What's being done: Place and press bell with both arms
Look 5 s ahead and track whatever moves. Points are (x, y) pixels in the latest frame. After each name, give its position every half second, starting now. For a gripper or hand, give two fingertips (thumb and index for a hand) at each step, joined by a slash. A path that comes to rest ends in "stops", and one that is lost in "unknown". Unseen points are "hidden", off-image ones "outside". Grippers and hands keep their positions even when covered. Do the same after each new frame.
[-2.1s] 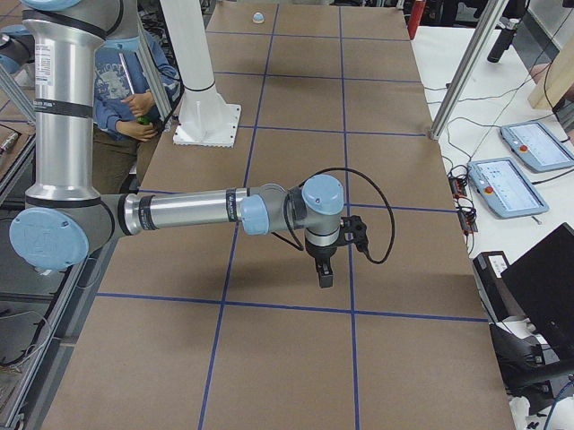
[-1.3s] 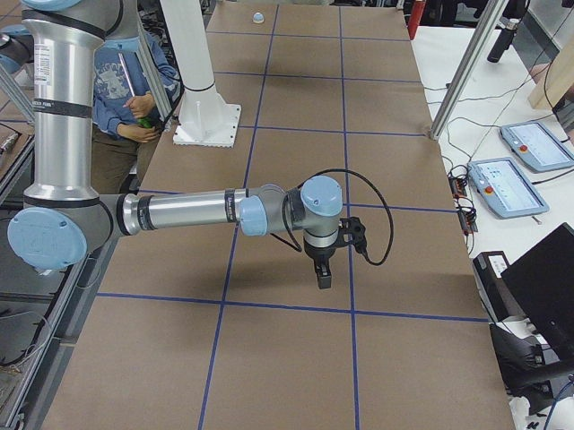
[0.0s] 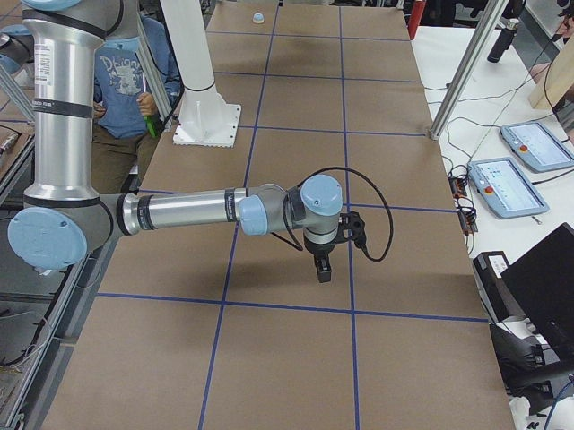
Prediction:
hand on the left: (103, 107)/(105, 111) (102, 104)/(102, 108) (100, 100)/(99, 105) outside outside outside outside outside outside (110, 102)/(114, 105) (116, 92)/(121, 97)
robot's left gripper: outside/(278, 5) (264, 3)/(261, 10) (257, 7)/(255, 13) (254, 10)/(252, 15) (256, 12)/(255, 17) stops
robot's right gripper: (316, 248)/(322, 277) (315, 239)/(322, 268) (312, 238)/(319, 267) (310, 238)/(318, 266) (310, 238)/(317, 266) (308, 237)/(316, 265) (307, 237)/(315, 264) stops

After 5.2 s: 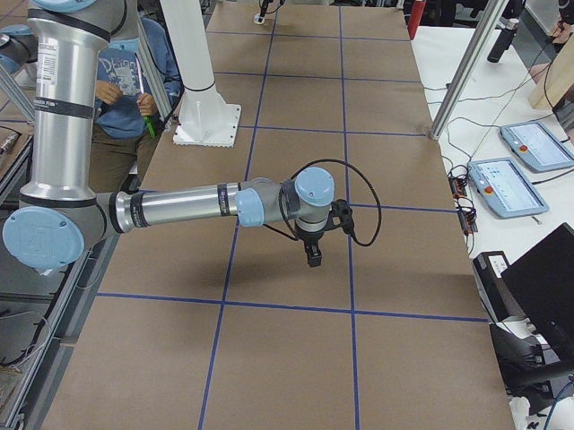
small blue and white bell: (259, 19) (276, 19) (292, 20) (308, 42) (311, 69) (312, 95) (314, 122) (314, 127) stops
hand on the left: (118, 89)/(123, 94) outside outside outside outside outside (31, 11)/(29, 3) (34, 12)/(31, 4) (38, 14)/(33, 6) stops
robot's left gripper: (257, 17)/(256, 21) (265, 19)/(264, 22) (290, 19)/(290, 22) (307, 40)/(309, 45) (316, 79)/(319, 85) (314, 109)/(316, 117) (314, 122)/(315, 131) (313, 124)/(315, 133) (319, 117)/(322, 129) (323, 87)/(328, 96) (320, 60)/(324, 66)
robot's right gripper: (304, 234)/(311, 261) (304, 233)/(313, 260) (305, 233)/(314, 260) (306, 231)/(314, 258) (307, 230)/(316, 257) (307, 228)/(317, 254) (307, 224)/(316, 251) (311, 216)/(319, 241) (328, 179)/(335, 201) (322, 133)/(323, 151) (319, 119)/(318, 127)

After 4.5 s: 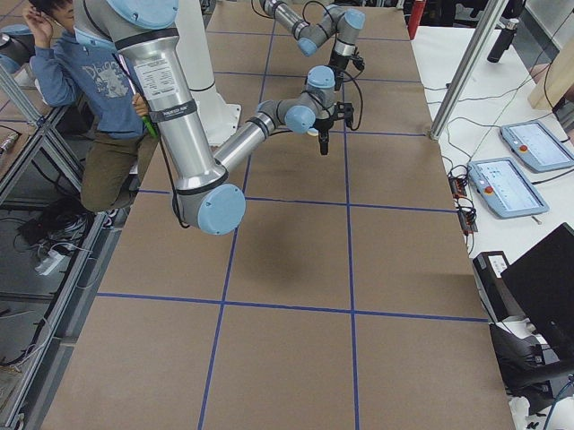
robot's left gripper: (323, 89)/(328, 98) (320, 60)/(324, 67) (319, 57)/(323, 63) (318, 56)/(322, 62) (318, 56)/(322, 62) (318, 56)/(322, 62) (317, 56)/(321, 62) (317, 56)/(321, 63) (317, 56)/(321, 62) (317, 56)/(321, 62) (316, 49)/(318, 55)
robot's right gripper: (323, 135)/(324, 153) (319, 119)/(318, 127) (315, 123)/(315, 123) (310, 126)/(310, 126) (310, 126)/(310, 126) (309, 125)/(309, 125) (311, 126)/(311, 126) (313, 124)/(313, 124) (314, 126)/(314, 126) (320, 122)/(320, 122) (325, 144)/(325, 144)

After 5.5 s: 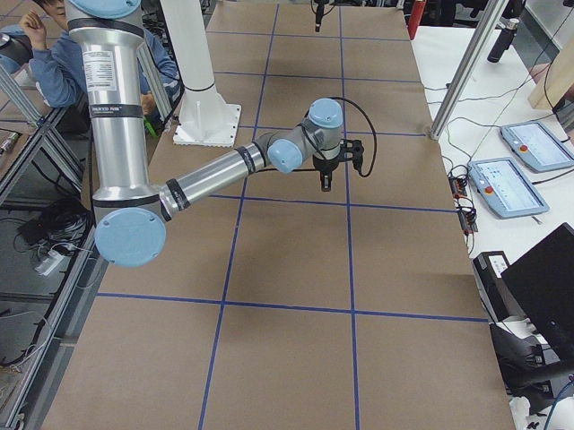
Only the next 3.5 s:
robot's left gripper: (316, 27)/(315, 33) (315, 1)/(310, 7) outside outside outside stops
robot's right gripper: (326, 181)/(326, 188) (319, 220)/(324, 247) (305, 246)/(312, 275) (302, 252)/(309, 282) (306, 261)/(312, 291) (308, 259)/(313, 290) (310, 257)/(315, 288) (312, 256)/(318, 287)

